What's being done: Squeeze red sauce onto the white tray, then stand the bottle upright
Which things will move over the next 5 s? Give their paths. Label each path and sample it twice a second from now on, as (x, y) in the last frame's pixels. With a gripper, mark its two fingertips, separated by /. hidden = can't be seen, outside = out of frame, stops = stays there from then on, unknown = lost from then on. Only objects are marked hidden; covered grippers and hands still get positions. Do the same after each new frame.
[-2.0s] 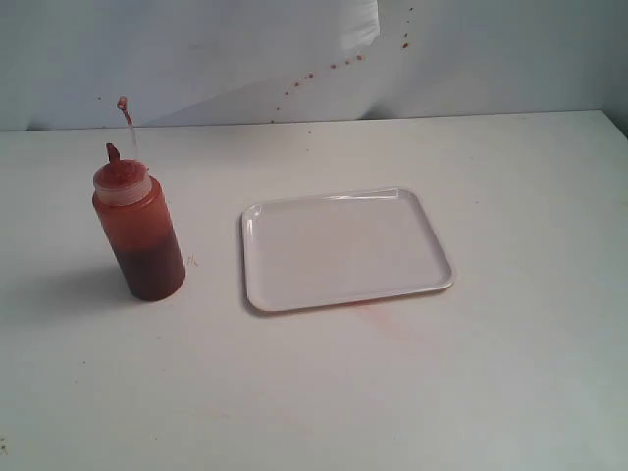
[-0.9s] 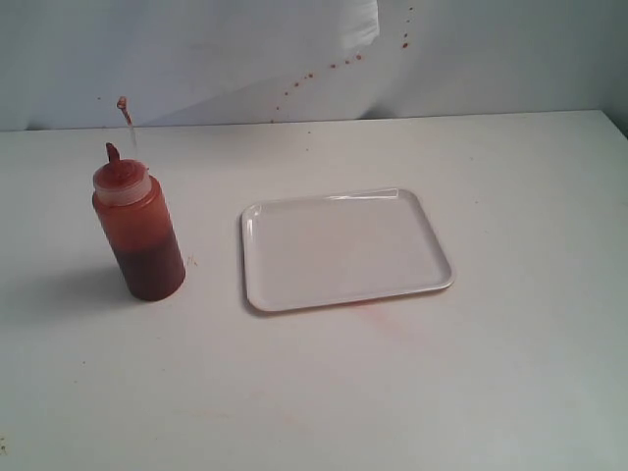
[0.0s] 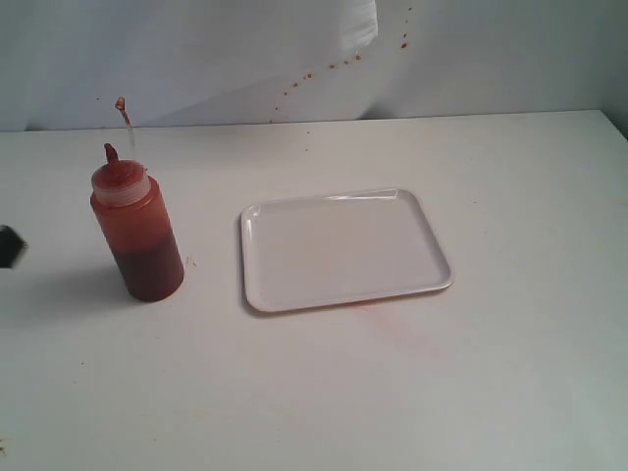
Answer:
red sauce squeeze bottle: (138, 229) (138, 229) (138, 229) (140, 227) (145, 224) (156, 223) (155, 201) (159, 162) (191, 154) (223, 149) (251, 147)
robot's left gripper: outside (134, 287)/(134, 287) (102, 274)/(146, 291) (130, 248)/(193, 281) (152, 240)/(209, 270) (163, 246)/(202, 267) (179, 239)/(213, 273) (148, 174)/(191, 208) (164, 166)/(203, 206) (212, 114)/(248, 163) (217, 88)/(237, 141)
robot's right gripper: outside outside outside outside outside outside outside outside outside outside (459, 45)/(515, 56)

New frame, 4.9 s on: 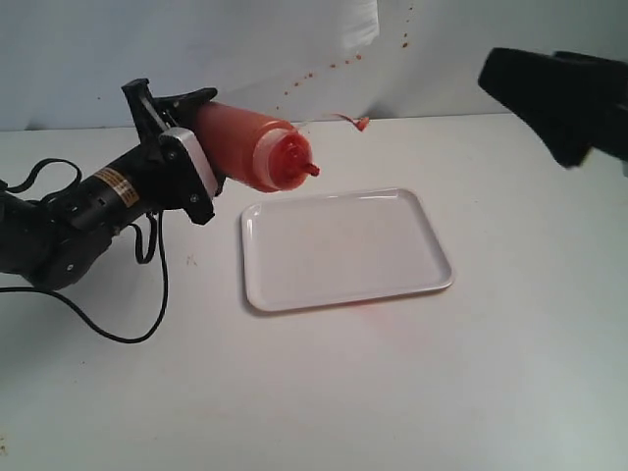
red sauce squeeze bottle: (249, 147) (258, 145) (265, 148) (268, 155) (269, 150) (269, 143) stops
robot's left gripper: (215, 92)/(239, 146) (223, 56)/(233, 108) (248, 62)/(246, 108) (252, 66)/(244, 108) (249, 60)/(241, 101) (245, 58)/(237, 100) (244, 66)/(236, 108) stops
robot's right gripper: (491, 59)/(551, 57) (390, 33)/(433, 45) (271, 85)/(318, 70) (241, 149)/(282, 129) (234, 169)/(265, 143) (241, 166)/(270, 137) (243, 166)/(272, 136) (243, 166)/(272, 136) (242, 167)/(275, 134) (243, 168)/(277, 132) (245, 167)/(273, 136)

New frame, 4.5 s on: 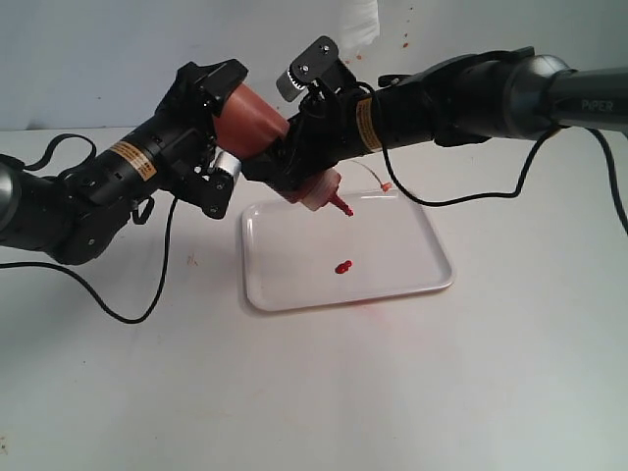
red sauce squeeze bottle: (273, 144) (273, 145) (273, 146) (273, 146) (274, 155) (275, 158) (275, 159) (275, 161) (295, 176) (288, 164) (280, 151)
robot's left gripper: (245, 67)/(236, 110) (245, 67)/(236, 110) (245, 67)/(236, 110) (245, 69)/(236, 111) (248, 81)/(240, 126) (250, 89)/(246, 138) (249, 90)/(247, 140) (251, 92)/(248, 142) (264, 103)/(260, 153) (246, 98)/(247, 149) (239, 95)/(241, 148)
robot's right gripper: (243, 168)/(277, 132) (245, 167)/(273, 136) (245, 167)/(273, 136) (245, 167)/(273, 137) (246, 173)/(273, 142) (246, 176)/(273, 144) (246, 176)/(272, 145) (245, 177)/(272, 146) (241, 179)/(282, 136) (260, 119)/(305, 81) (286, 80)/(330, 56)

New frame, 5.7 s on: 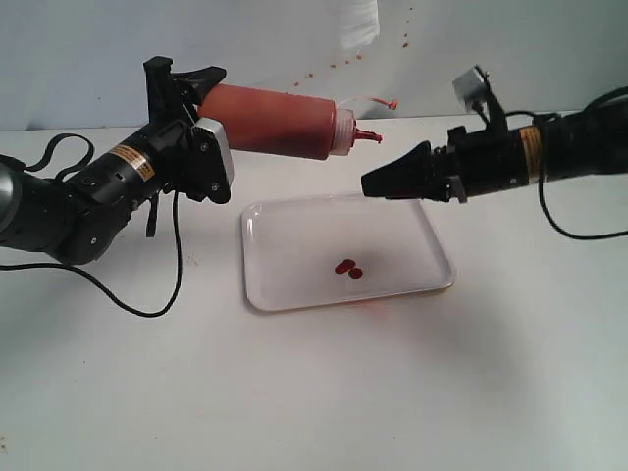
red sauce squeeze bottle: (275, 122) (272, 96) (266, 73) (265, 59) (271, 75) (230, 108) (178, 143) (153, 186) (150, 215) (151, 217) (156, 220)
robot's left gripper: (223, 70)/(236, 124) (213, 57)/(241, 112) (206, 58)/(248, 107) (220, 72)/(266, 112) (238, 91)/(280, 129) (228, 140)/(267, 175) (168, 176)/(210, 208) (157, 211)/(199, 238) (160, 239)/(202, 259) (162, 239)/(207, 260) (131, 224)/(196, 265)
robot's right gripper: (361, 185)/(380, 187) (336, 173)/(358, 166) (271, 151)/(307, 122) (255, 85)/(300, 62) (236, 74)/(269, 54) (190, 132)/(224, 102) (116, 175)/(154, 137) (112, 213)/(150, 175) (116, 237)/(151, 197) (120, 240)/(154, 199) (129, 247)/(162, 207)

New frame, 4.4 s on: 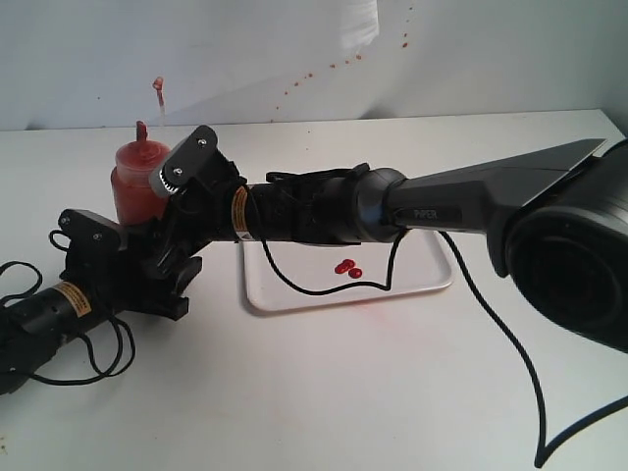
red sauce squeeze bottle: (150, 217) (155, 220) (160, 223) stops
robot's left gripper: (163, 241)/(204, 260) (143, 231)/(206, 264) outside/(91, 218) outside/(25, 180) outside/(11, 170) outside/(25, 166) outside/(52, 155) outside/(34, 106) outside outside outside
robot's right gripper: (117, 238)/(152, 198) (129, 247)/(162, 207) (130, 246)/(163, 207) (112, 258)/(164, 199) (58, 164)/(124, 101) outside outside (511, 4)/(511, 4) outside outside outside

